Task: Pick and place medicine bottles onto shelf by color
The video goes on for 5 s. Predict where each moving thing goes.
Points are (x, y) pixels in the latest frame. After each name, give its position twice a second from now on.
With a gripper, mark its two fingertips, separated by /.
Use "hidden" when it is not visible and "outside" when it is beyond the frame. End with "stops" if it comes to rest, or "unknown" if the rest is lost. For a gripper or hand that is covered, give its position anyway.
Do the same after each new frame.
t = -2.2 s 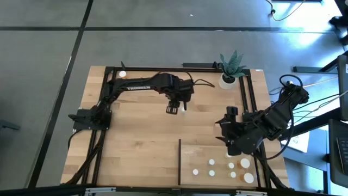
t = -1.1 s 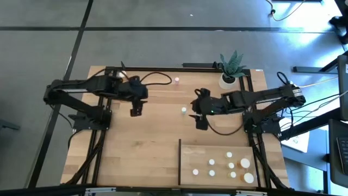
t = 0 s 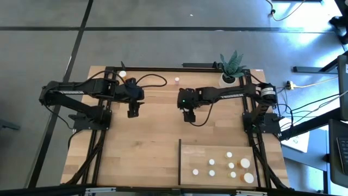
robot's left gripper: (144, 96)/(144, 103) (144, 96)/(144, 103) (143, 96)/(144, 103) (143, 96)/(144, 103) (143, 96)/(144, 103) (143, 96)/(144, 103) (143, 96)/(144, 103) (148, 99)/(148, 105) (151, 103)/(150, 110) (154, 109)/(153, 116) (157, 111)/(156, 118)
robot's right gripper: (183, 113)/(184, 103) (183, 115)/(183, 106) (183, 114)/(183, 106) (183, 114)/(183, 107) (183, 113)/(183, 108) (183, 112)/(183, 108) (184, 114)/(184, 110) (191, 123)/(192, 119) (202, 140)/(203, 136) (207, 150)/(209, 146) (206, 151)/(208, 146)

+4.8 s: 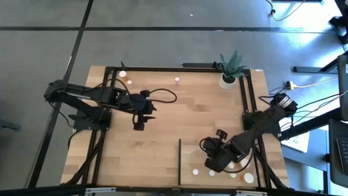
robot's right gripper: (207, 151)/(208, 146) (207, 151)/(209, 147) (207, 152)/(209, 148) (208, 155)/(210, 148) (207, 156)/(210, 147) (208, 158)/(212, 149) (208, 158)/(212, 148) (215, 157)/(220, 148) (216, 159)/(220, 150) (216, 161)/(221, 152) (214, 159)/(218, 150)

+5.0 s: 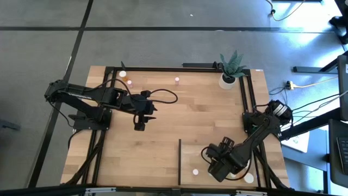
robot's left gripper: (157, 111)/(156, 118) (155, 102)/(155, 109) (143, 83)/(145, 88) (134, 77)/(138, 80) (127, 76)/(132, 79) (126, 77)/(130, 80) (126, 78)/(131, 81) (126, 78)/(130, 81) (126, 78)/(131, 81) (125, 77)/(132, 81) (126, 81)/(133, 85)
robot's right gripper: (214, 159)/(218, 150) (214, 148)/(219, 139) (207, 131)/(212, 121) (199, 124)/(201, 113) (196, 117)/(198, 107) (187, 101)/(190, 91) stops

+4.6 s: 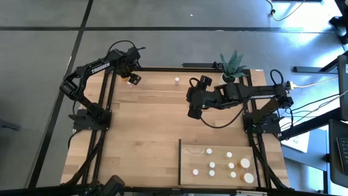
robot's left gripper: (125, 77)/(132, 81) (126, 82)/(133, 86) (127, 81)/(134, 86) (127, 81)/(134, 85) (127, 81)/(134, 86) (127, 82)/(134, 86) (128, 83)/(133, 86) (129, 84)/(132, 86) (133, 85)/(135, 87) (150, 89)/(152, 92) (162, 99)/(163, 103)
robot's right gripper: (187, 100)/(191, 89) (187, 100)/(191, 89) (187, 100)/(191, 89) (187, 100)/(191, 89) (187, 100)/(191, 89) (187, 100)/(191, 89) (187, 100)/(191, 89) (187, 100)/(191, 89) (187, 100)/(191, 89) (187, 100)/(191, 89) (187, 108)/(189, 98)

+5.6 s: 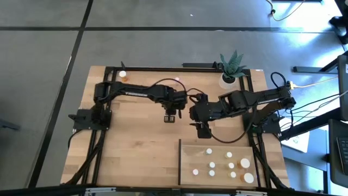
robot's left gripper: (174, 109)/(174, 112) (174, 112)/(174, 115) (174, 112)/(174, 115) (173, 112)/(173, 115) (173, 112)/(172, 115) (173, 110)/(172, 118) (174, 107)/(173, 117) (173, 99)/(172, 111) (163, 92)/(164, 103) (152, 82)/(155, 93) (140, 73)/(144, 85)
robot's right gripper: (190, 125)/(190, 114) (190, 125)/(190, 114) (189, 125)/(189, 114) (189, 125)/(189, 114) (189, 125)/(189, 114) (189, 125)/(189, 114) (189, 125)/(189, 114) (189, 125)/(189, 114) (189, 125)/(189, 114) (188, 125)/(188, 114) (180, 119)/(180, 108)

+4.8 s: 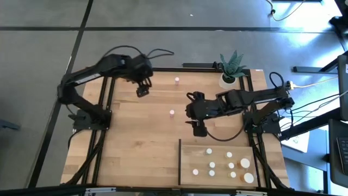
robot's left gripper: (146, 76)/(149, 87) (134, 72)/(138, 84) (130, 73)/(134, 85) (129, 74)/(133, 86) (129, 74)/(133, 86) (129, 74)/(133, 86) (129, 74)/(133, 86) (133, 81)/(134, 93) (138, 90)/(137, 104) (141, 98)/(137, 112) (141, 103)/(136, 118)
robot's right gripper: (186, 123)/(186, 112) (173, 114)/(173, 104) (171, 118)/(170, 109) (172, 117)/(171, 108) (172, 115)/(172, 109) (172, 116)/(172, 112) (174, 119)/(174, 114) (187, 130)/(188, 125) (195, 151)/(196, 146) (195, 162)/(196, 157) (195, 162)/(196, 158)

